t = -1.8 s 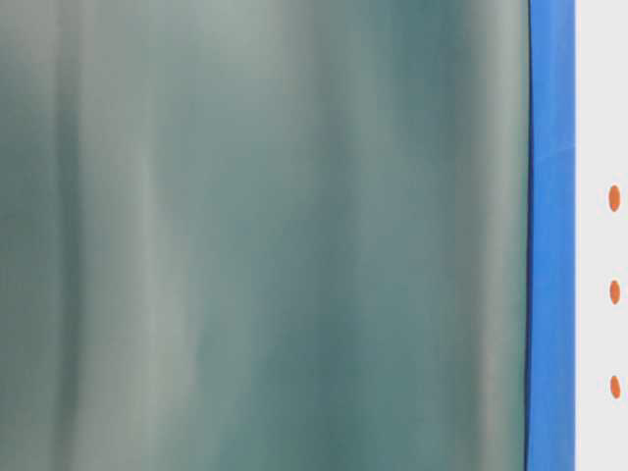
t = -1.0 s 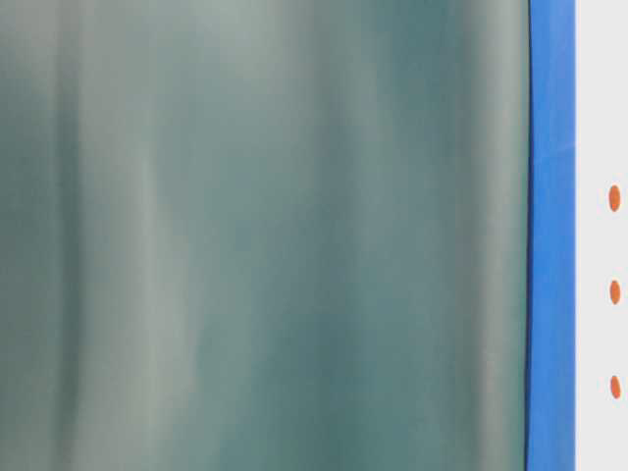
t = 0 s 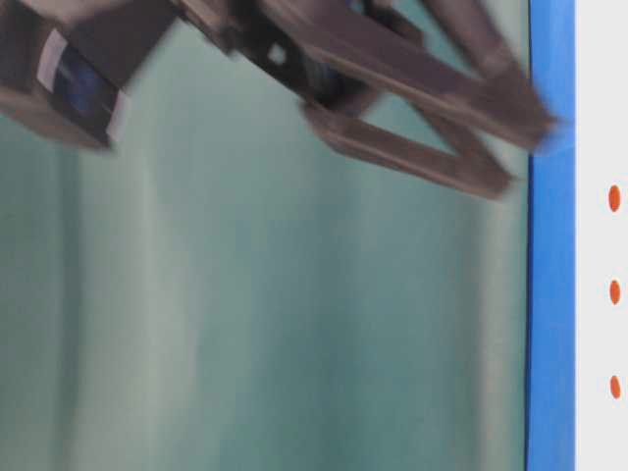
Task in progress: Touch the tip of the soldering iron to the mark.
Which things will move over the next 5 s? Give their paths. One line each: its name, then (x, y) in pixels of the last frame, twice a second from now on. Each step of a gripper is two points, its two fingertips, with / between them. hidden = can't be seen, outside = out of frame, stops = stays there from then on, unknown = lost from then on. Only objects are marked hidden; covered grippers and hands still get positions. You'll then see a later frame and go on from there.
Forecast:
red-handled soldering iron: hidden hidden hidden hidden hidden (477, 234) (470, 224) (433, 218) (399, 213) (410, 187) (427, 138)
black robot gripper: (549, 132)/(507, 187) outside outside outside outside (518, 162)/(496, 177) (509, 148)/(491, 165) (464, 161)/(451, 172) (420, 176)/(412, 181) (427, 148)/(420, 153) (439, 95)/(433, 102)

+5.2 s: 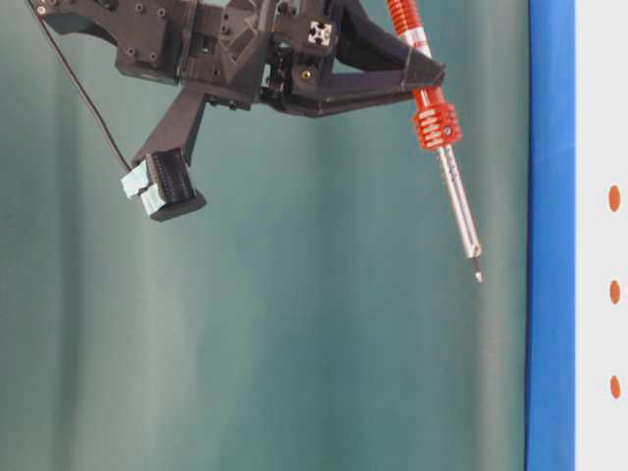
red-handled soldering iron: (434, 118) (432, 123) (449, 142) (521, 208) (558, 221) (566, 225) (566, 226) (566, 227) (557, 226) (500, 222) (439, 218)
black robot gripper: (444, 73)/(437, 80) (442, 79)/(435, 87) (459, 101)/(452, 108) (532, 170)/(524, 175) (569, 180)/(562, 184) (578, 183)/(570, 187) (579, 185)/(571, 189) (579, 185)/(571, 189) (569, 185)/(562, 189) (513, 183)/(505, 187) (453, 180)/(446, 185)

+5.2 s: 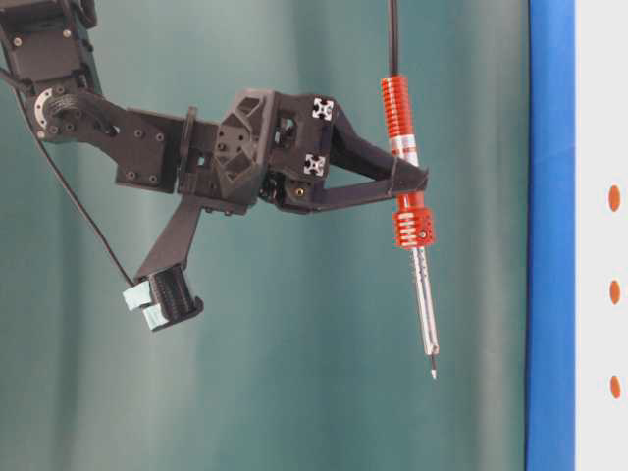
red-handled soldering iron: (412, 216) (424, 148) (427, 79) (427, 79) (479, 100) (531, 122) (564, 135) (565, 135) (565, 135) (552, 138) (485, 146)
black robot gripper: (427, 179)/(420, 184) (435, 107)/(428, 114) (438, 31)/(431, 40) (438, 30)/(431, 39) (489, 53)/(482, 61) (542, 76)/(534, 83) (575, 90)/(567, 97) (577, 90)/(569, 97) (577, 90)/(569, 97) (563, 94)/(556, 101) (497, 106)/(489, 113)

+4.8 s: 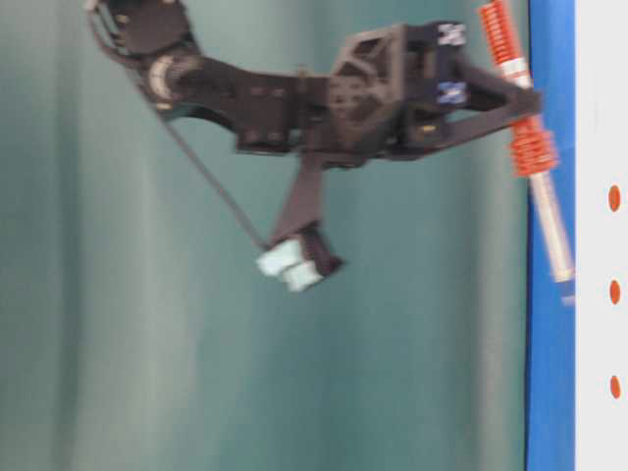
red-handled soldering iron: (530, 141) (409, 153) (409, 112) (411, 71) (412, 30) (412, 29) (473, 35) (551, 42) (566, 43) stops
black robot gripper: (541, 101)/(533, 108) (421, 114)/(415, 121) (422, 76)/(415, 81) (423, 38)/(416, 41) (424, 1)/(417, 1) (424, 0)/(417, 0) (478, 0)/(470, 0) (558, 0)/(550, 5) (574, 0)/(567, 5) stops

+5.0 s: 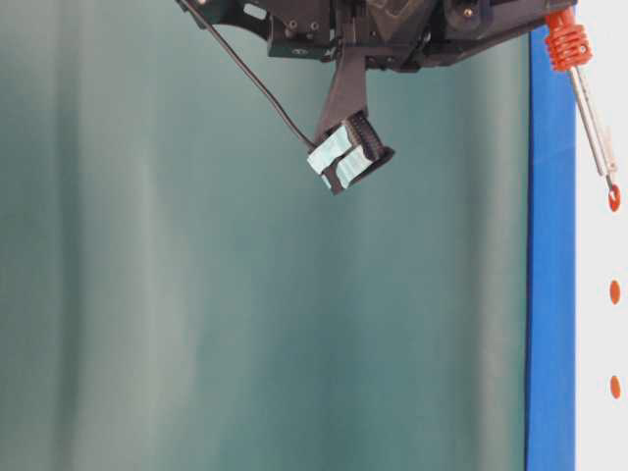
red-handled soldering iron: (566, 43) (507, 52) (447, 61) (410, 66) (415, 62) (455, 50) (495, 37) (531, 70) (541, 199) hidden hidden
black robot gripper: (575, 0)/(567, 5) (518, 8)/(510, 14) (461, 15)/(454, 23) (425, 18)/(418, 27) (422, 16)/(415, 25) outside outside outside (587, 114)/(562, 129) outside outside

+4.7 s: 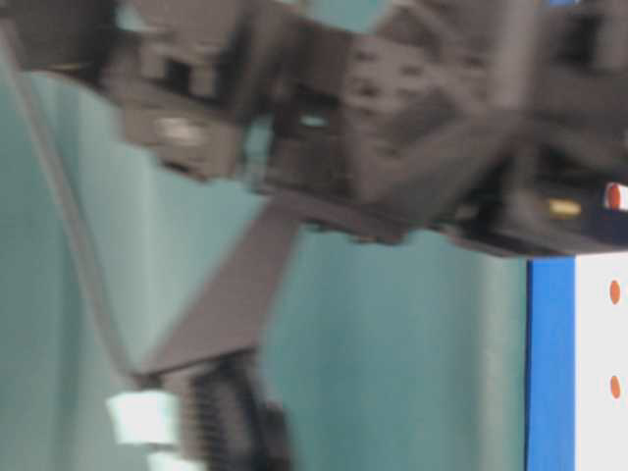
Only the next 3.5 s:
black robot gripper: outside outside outside outside outside (596, 138)/(514, 177) (500, 212)/(467, 217) (443, 204)/(429, 207)

